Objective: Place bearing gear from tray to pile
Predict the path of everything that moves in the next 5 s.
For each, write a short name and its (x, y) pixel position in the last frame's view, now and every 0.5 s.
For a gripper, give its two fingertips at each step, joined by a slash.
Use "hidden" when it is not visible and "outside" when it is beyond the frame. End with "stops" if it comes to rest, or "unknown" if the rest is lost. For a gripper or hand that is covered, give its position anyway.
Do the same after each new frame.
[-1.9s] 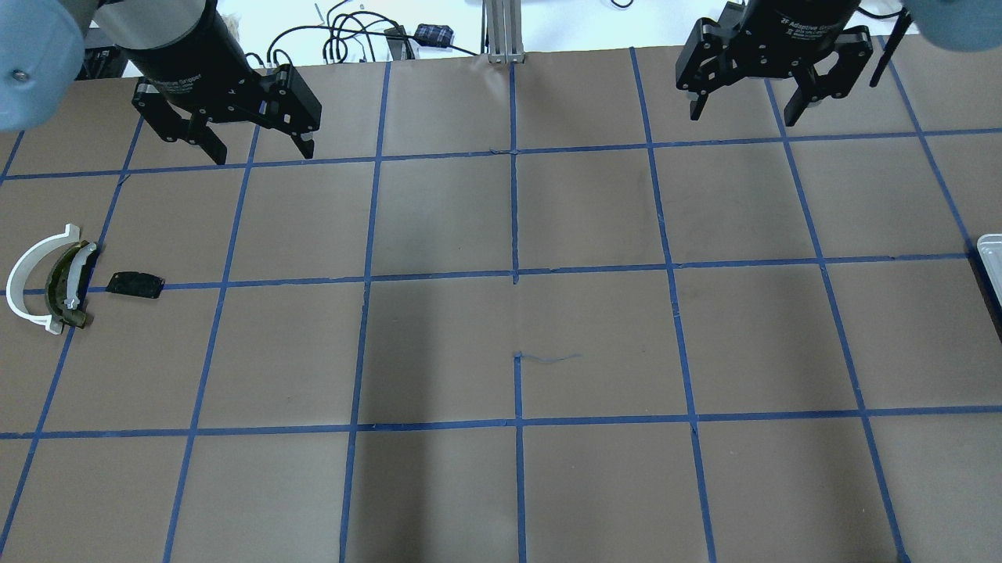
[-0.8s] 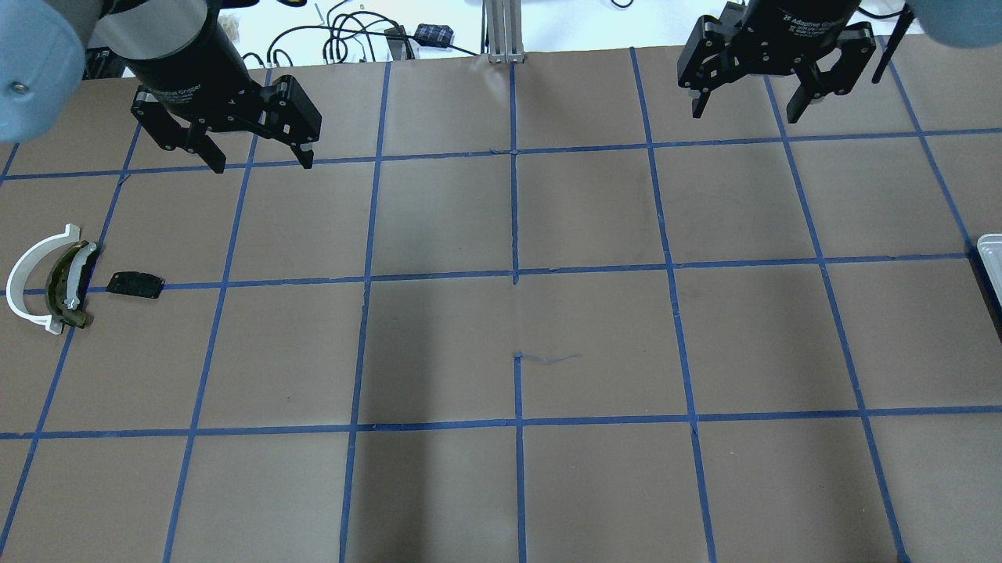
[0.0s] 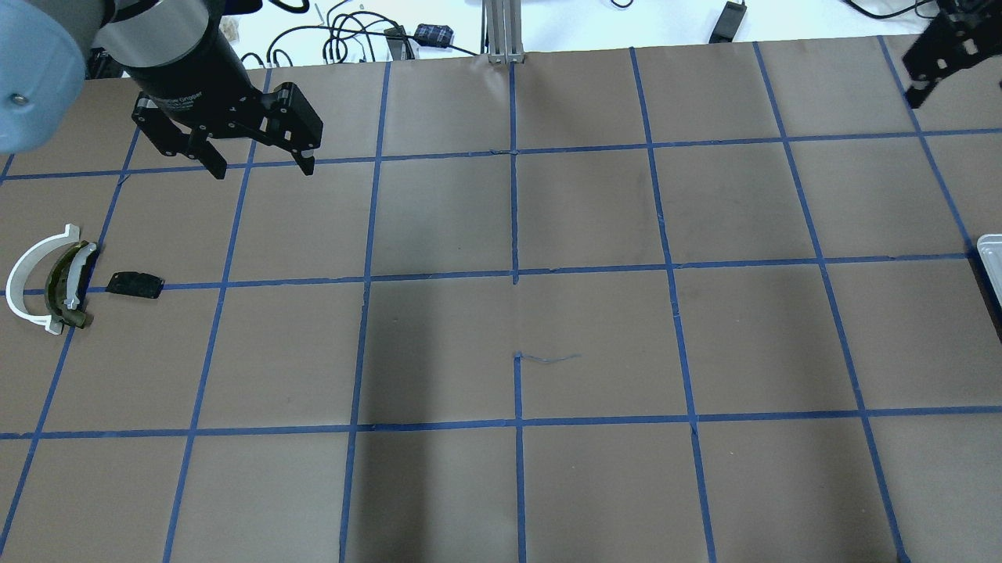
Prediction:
small black bearing gear: hidden hidden hidden hidden hidden hidden hidden hidden hidden (856, 153) (633, 188)
robot's right gripper: (927, 96)/outside outside outside outside outside outside outside outside outside (845, 157)/(868, 158) (626, 196)/(645, 202)

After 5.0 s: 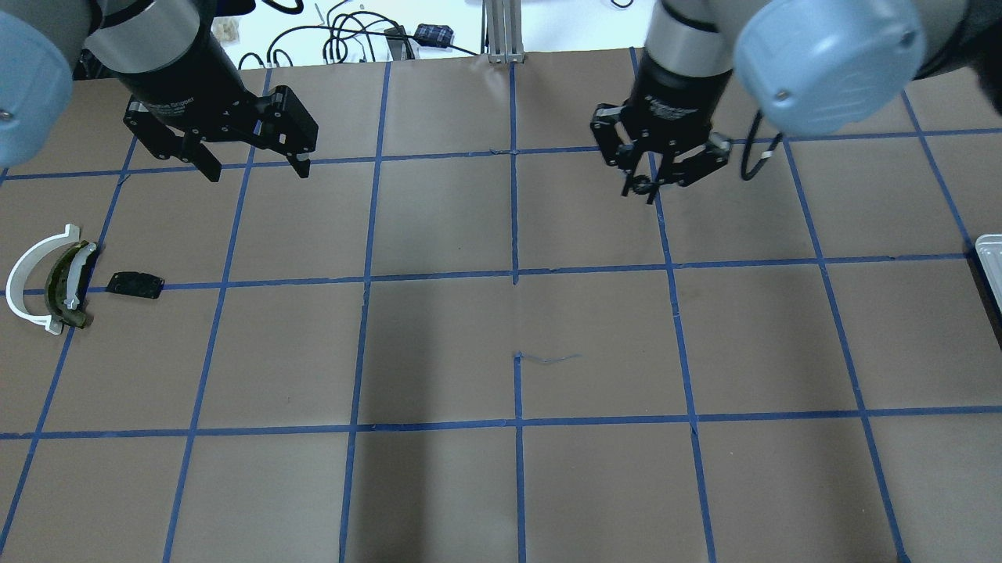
small black bearing gear: (640, 185) (534, 231) (486, 287) (448, 329) (430, 353) (422, 367) (421, 371) (421, 371) (421, 371) hidden hidden
robot's left gripper: (222, 174)/(303, 170) (220, 175)/(302, 170) (218, 175)/(300, 170) (223, 178)/(304, 172) (257, 221)/(334, 211) (327, 309)/(390, 310) (377, 362)/(433, 371) (381, 366)/(434, 378) (392, 366)/(433, 374) (408, 370)/(421, 372) (381, 335)/(394, 338)
robot's right gripper: (638, 193)/(658, 199) (528, 242)/(544, 248) (505, 240)/(545, 257) (559, 195)/(627, 218) (762, 168)/(846, 171) (966, 179)/outside outside outside outside outside outside

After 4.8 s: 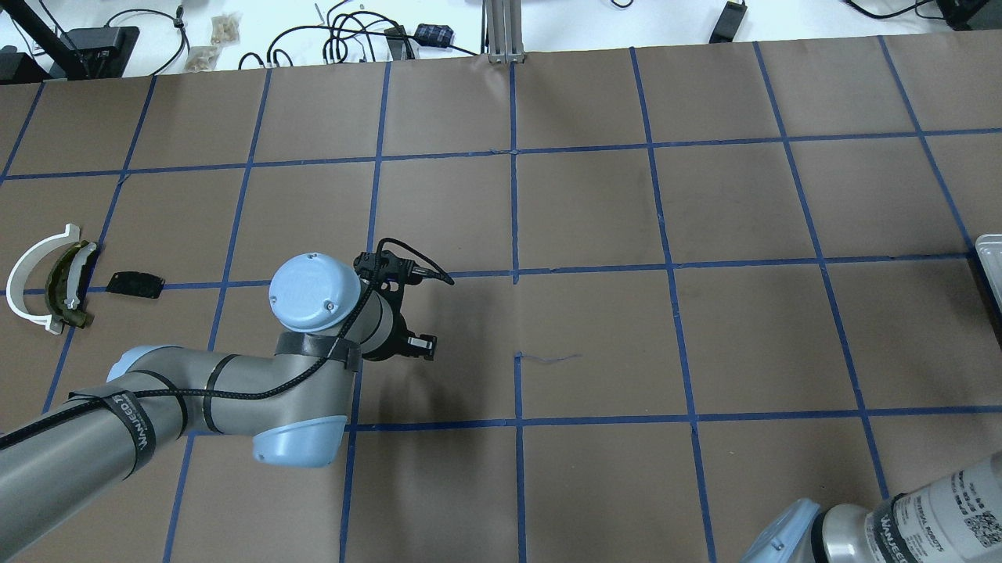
small black bearing gear: hidden hidden hidden hidden (893, 222) (692, 199) (543, 229) (516, 250) (490, 271) (468, 288) (468, 288)
robot's left gripper: (401, 350)/(413, 352) (290, 313)/(303, 314) (163, 292)/(176, 295) (142, 240)/(154, 243) (147, 247)/(158, 250) (130, 242)/(156, 249) (148, 220)/(177, 227) (192, 212)/(223, 214) (276, 214)/(309, 211) (386, 243)/(417, 238) (453, 277)/(482, 272)
robot's right gripper: outside outside outside outside (908, 210)/(931, 210) (681, 197)/(701, 200) (534, 238)/(551, 242) (494, 264)/(511, 266) (483, 225)/(542, 234) (570, 176)/(641, 181) (673, 170)/(754, 169)

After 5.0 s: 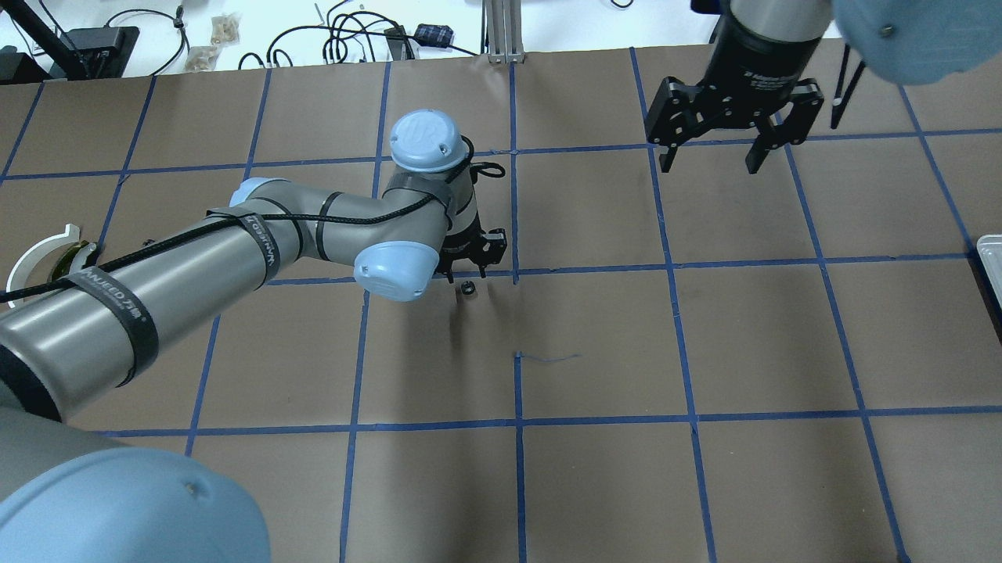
small black bearing gear: (468, 288) (468, 288) (467, 288) (463, 287) (459, 286) hidden hidden hidden hidden hidden (161, 239)
robot's left gripper: (452, 275)/(481, 270) (463, 285)/(484, 282) (458, 286)/(485, 284) (452, 288)/(487, 285) (453, 288)/(467, 287) (423, 271)/(431, 271) (275, 245)/(284, 247) (159, 242)/(166, 244) stops
robot's right gripper: (667, 171)/(748, 170) (702, 167)/(785, 166) (707, 145)/(792, 148) stops

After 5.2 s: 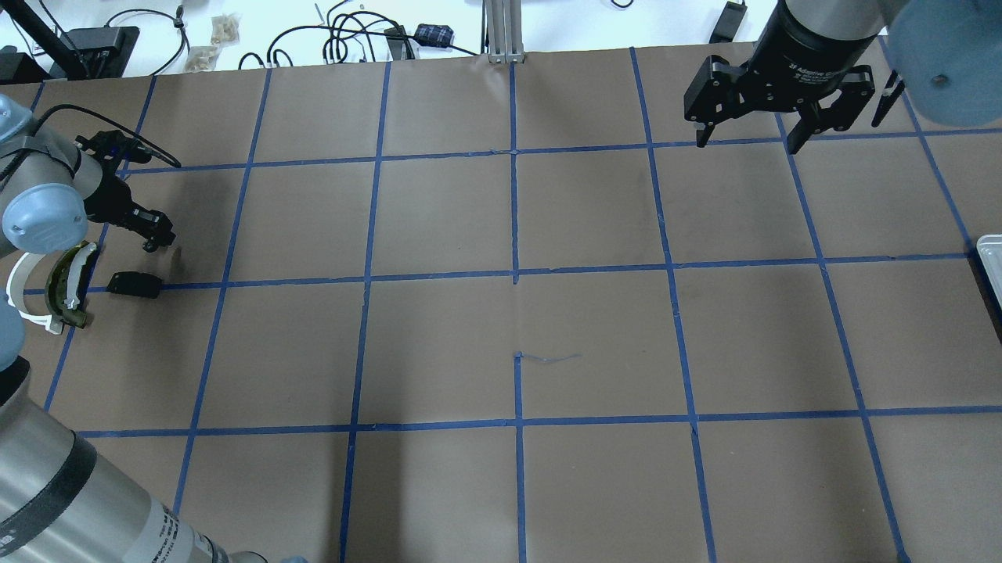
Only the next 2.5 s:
robot's left gripper: (157, 236)/(168, 239) (155, 216)/(193, 223) (170, 154)/(220, 153) (209, 100)/(277, 95) (195, 140)/(273, 134) (192, 159)/(271, 151)

